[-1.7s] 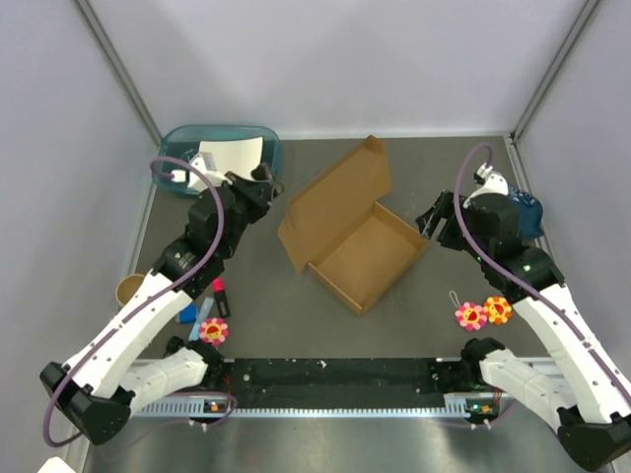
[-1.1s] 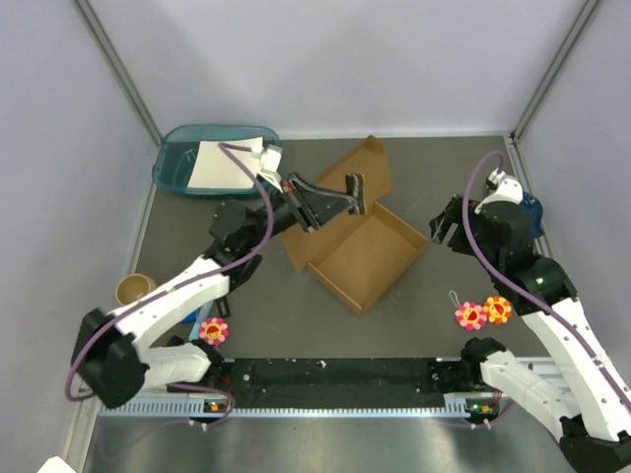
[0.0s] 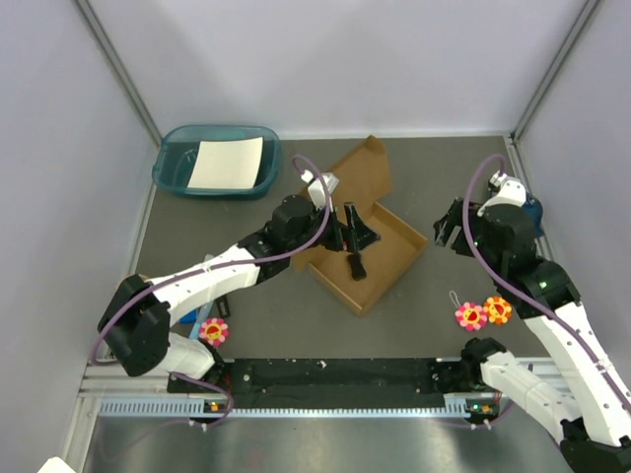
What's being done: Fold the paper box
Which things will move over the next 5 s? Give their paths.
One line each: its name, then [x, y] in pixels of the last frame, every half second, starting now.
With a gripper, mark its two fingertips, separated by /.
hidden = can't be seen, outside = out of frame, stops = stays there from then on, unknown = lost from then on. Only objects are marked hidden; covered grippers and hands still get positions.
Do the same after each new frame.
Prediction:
small black bone-shaped piece: [356, 266] hidden [341, 269] [341, 269] [341, 269] [337, 265] [331, 249] stops
robot's left gripper: [355, 232]/[378, 235] [377, 256]/[406, 274] [298, 296]/[325, 287] [278, 311]/[297, 300] [289, 303]/[303, 293] [302, 287]/[315, 277] [289, 264]/[302, 253] [268, 261]/[285, 248] [245, 232]/[271, 221] [272, 177]/[294, 182] [274, 184]/[294, 190]
robot's right gripper: [438, 223]/[466, 229] [435, 223]/[464, 229] [418, 220]/[437, 220] [408, 228]/[424, 223] [404, 227]/[419, 225] [407, 245]/[421, 247] [394, 259]/[411, 263] [401, 251]/[421, 255] [416, 225]/[439, 226] stops

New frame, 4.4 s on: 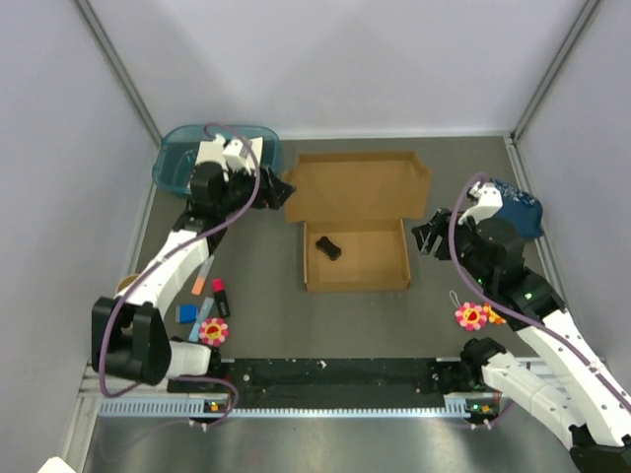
robot's left gripper: [271, 184]/[293, 187] [273, 182]/[294, 188] [279, 178]/[295, 183] [287, 178]/[295, 180] [292, 179]/[292, 179] [303, 175]/[303, 175] [306, 176]/[306, 176] [305, 176]/[305, 176] [306, 175]/[306, 175] [308, 180]/[308, 180] [309, 190]/[309, 190]
robot's right gripper: [415, 227]/[437, 227] [413, 228]/[435, 228] [413, 228]/[435, 228] [411, 229]/[433, 228] [426, 196]/[454, 197] [424, 175]/[447, 174] [430, 190]/[451, 189] [424, 172]/[442, 170] [428, 172]/[434, 172] [426, 181]/[428, 182] [422, 190]/[422, 190]

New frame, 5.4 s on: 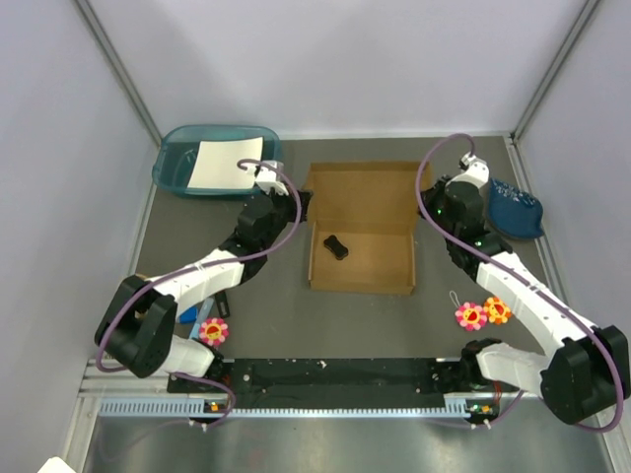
brown cardboard box: [365, 227] [365, 229] [366, 231] [373, 231] [380, 240] [387, 254] [388, 264] [389, 275] [390, 286] [385, 295] [365, 292]
small black bone-shaped piece: [336, 247] [337, 248] [337, 249] hidden [360, 258] hidden hidden hidden [367, 274] hidden hidden
robot's left gripper: [311, 192]/[311, 192] [312, 196]/[312, 196] [315, 197]/[315, 197] [319, 199]/[319, 199] [323, 220]/[323, 220] [330, 235]/[330, 235] [331, 240]/[331, 240] [328, 247]/[328, 247] [329, 283]/[334, 284] [317, 313]/[330, 319] [283, 313]/[295, 310]
robot's right gripper: [421, 194]/[421, 194] [421, 196]/[421, 196] [420, 199]/[420, 199] [420, 210]/[420, 210] [423, 229]/[423, 229] [424, 241]/[437, 245] [437, 248]/[453, 250] [456, 225]/[474, 223] [410, 236]/[424, 233] [407, 257]/[420, 255] [399, 277]/[408, 275]

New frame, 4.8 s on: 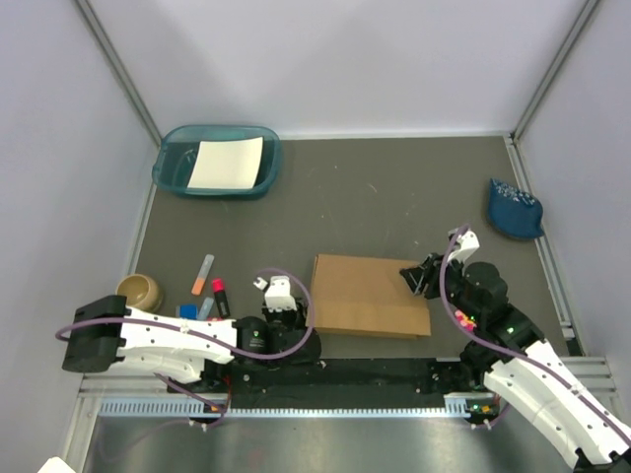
brown cardboard box: [370, 296] [356, 285] [356, 277] [351, 283] [350, 289] [352, 292] [352, 293] [353, 293] [355, 296] stops
robot's left gripper: [293, 314]/[306, 314] [267, 311]/[295, 309] [280, 308]/[309, 316] [270, 305]/[298, 312] [268, 296]/[295, 304] [271, 286]/[299, 293] [292, 298]/[303, 298] [292, 307]/[312, 304] [303, 309]/[316, 306] [293, 297]/[306, 292] [295, 268]/[312, 262]
robot's right gripper: [401, 269]/[413, 267] [398, 277]/[409, 275] [398, 252]/[410, 250] [390, 261]/[402, 259] [392, 266]/[405, 265] [392, 274]/[405, 273] stops

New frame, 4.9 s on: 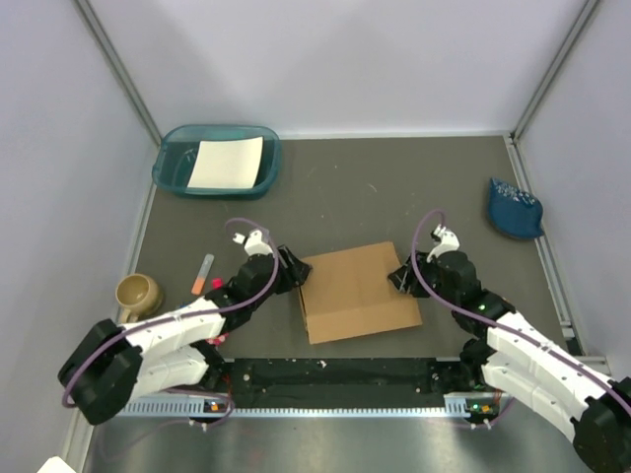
brown cardboard box: [359, 293] [357, 290] [357, 289] [356, 278] [351, 263] [348, 256] [348, 256] [349, 256] [355, 257] [356, 260] [359, 264]
robot's left gripper: [294, 272]/[310, 267] [265, 252]/[288, 242] [265, 300]/[277, 292] [290, 285]/[302, 279] [286, 257]/[299, 249] [268, 240]/[283, 232] [290, 255]/[294, 253] [293, 265]/[293, 265] [300, 266]/[300, 266] [301, 271]/[301, 271] [307, 271]/[307, 271]
robot's right gripper: [390, 275]/[403, 276] [396, 258]/[415, 259] [417, 259]/[432, 264] [406, 266]/[418, 271] [404, 253]/[417, 259] [402, 221]/[415, 225] [383, 225]/[392, 227] [376, 238]/[383, 239] [374, 240]/[381, 241] stops

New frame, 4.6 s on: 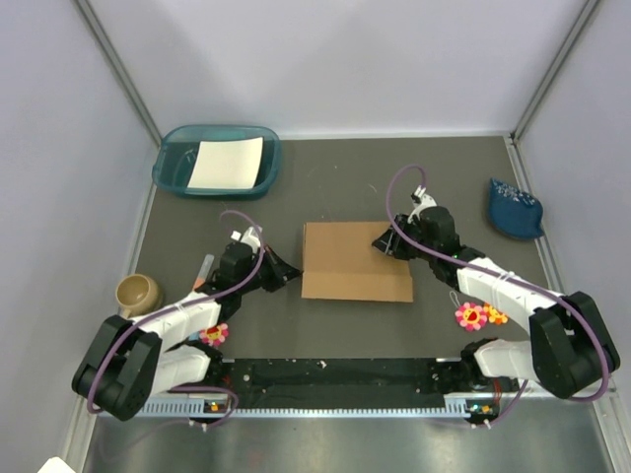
robot's left gripper: [303, 272]/[303, 272] [307, 273]/[307, 273] [283, 267]/[297, 262] [293, 259]/[307, 253] [316, 251]/[325, 248] [322, 231]/[334, 227] [267, 232]/[285, 227] [267, 276]/[283, 275] [275, 283]/[294, 284] [286, 262]/[305, 266] [288, 266]/[295, 268]
robot's right gripper: [373, 243]/[379, 244] [373, 244]/[379, 245] [372, 244]/[378, 245] [373, 247]/[379, 248] [377, 254]/[383, 255] [380, 245]/[392, 248] [375, 247]/[386, 249] stops

